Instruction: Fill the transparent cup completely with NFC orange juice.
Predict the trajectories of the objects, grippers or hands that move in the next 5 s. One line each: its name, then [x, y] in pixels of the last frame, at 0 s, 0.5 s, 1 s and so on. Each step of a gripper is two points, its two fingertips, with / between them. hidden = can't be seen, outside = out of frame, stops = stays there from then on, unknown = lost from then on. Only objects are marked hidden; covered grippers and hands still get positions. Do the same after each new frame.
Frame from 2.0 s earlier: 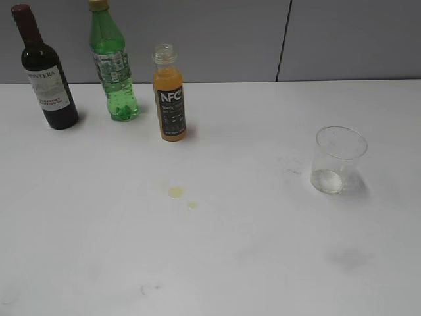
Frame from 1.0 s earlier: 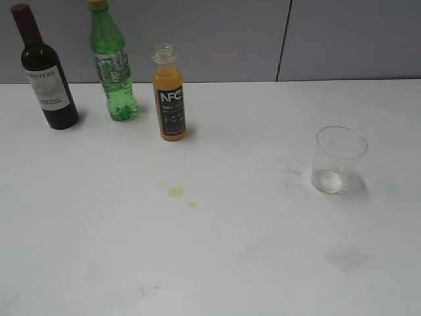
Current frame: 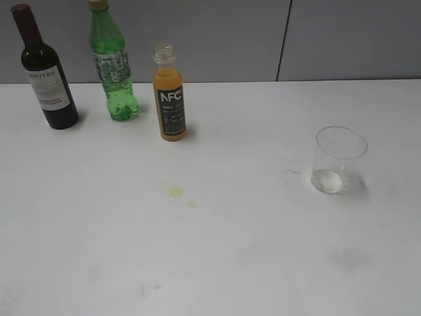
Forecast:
robot's right gripper: outside outside outside [392, 156]/outside [369, 146]/[419, 138] [379, 157]/outside [372, 185]/[419, 181] [366, 208]/[411, 202] [352, 219]/[395, 211] [330, 181]/[374, 177] [331, 168]/[375, 166]

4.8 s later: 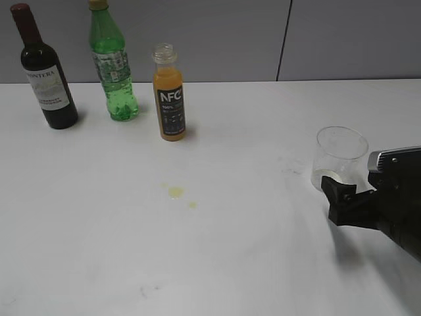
transparent cup: [338, 159] [338, 159] [337, 159] [336, 158] [335, 158] [334, 157] [333, 156] [332, 151] [315, 130] [258, 132] [203, 152]
robot's right gripper: [332, 173]/[376, 170] [326, 173]/[369, 171] [322, 160]/[363, 160] [316, 160]/[357, 160] [311, 159]/[350, 159] [313, 157]/[348, 157] [315, 156]/[346, 157] [313, 152]/[344, 151] [291, 130]/[322, 124] [226, 121]/[248, 104] [179, 165]/[192, 139]

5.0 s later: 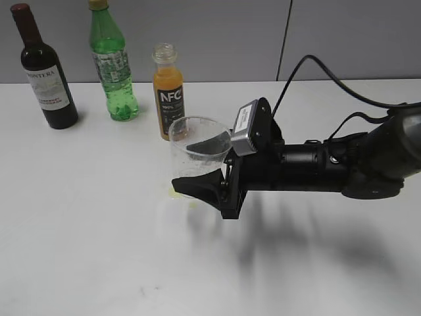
transparent cup: [199, 157] [185, 185] [200, 190] [202, 191] stops
robot's right gripper: [176, 168]/[189, 142] [168, 196]/[179, 167] [185, 203]/[193, 174] [185, 205]/[197, 174] [202, 209]/[213, 176] [230, 197]/[239, 166] [274, 154]/[288, 128] [329, 73]/[360, 67] [375, 70]/[411, 71] [385, 47]/outside [409, 46]/outside

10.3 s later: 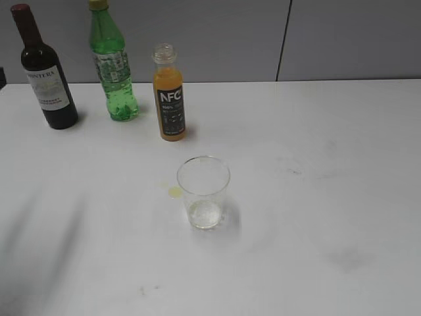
NFC orange juice bottle: [169, 95] [169, 95] [169, 95] [169, 95] [169, 95] [168, 94] [167, 93] [165, 92] [158, 93] [138, 107] [122, 112]
robot's left gripper: outside [22, 77]/[62, 92] [76, 102]/[104, 118] [115, 101]/[139, 119] [146, 101]/[168, 119] [162, 102]/[182, 120] [172, 99]/[193, 116] [172, 102]/[189, 114] [166, 104]/[183, 115] [145, 116]/[163, 131] [123, 115]/[143, 137]

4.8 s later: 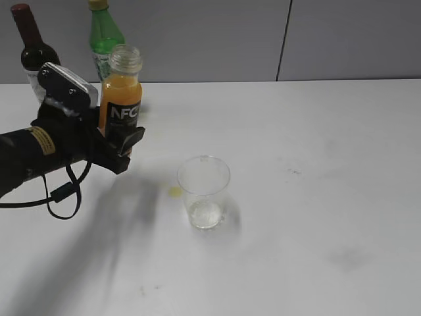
NFC orange juice bottle: [120, 107] [126, 121] [130, 131] [133, 134] [136, 132] [143, 139] [146, 140] [147, 135] [148, 130] [149, 125] [146, 120]
robot's left gripper: [124, 115]/[144, 135] [120, 124]/[138, 151] [122, 125]/[133, 155] [123, 123]/[130, 154] [128, 115]/[131, 146] [139, 118]/[137, 148] [141, 115]/[136, 143] [140, 109]/[134, 137] [139, 98]/[132, 125] [137, 93]/[131, 120] [137, 92]/[132, 119]

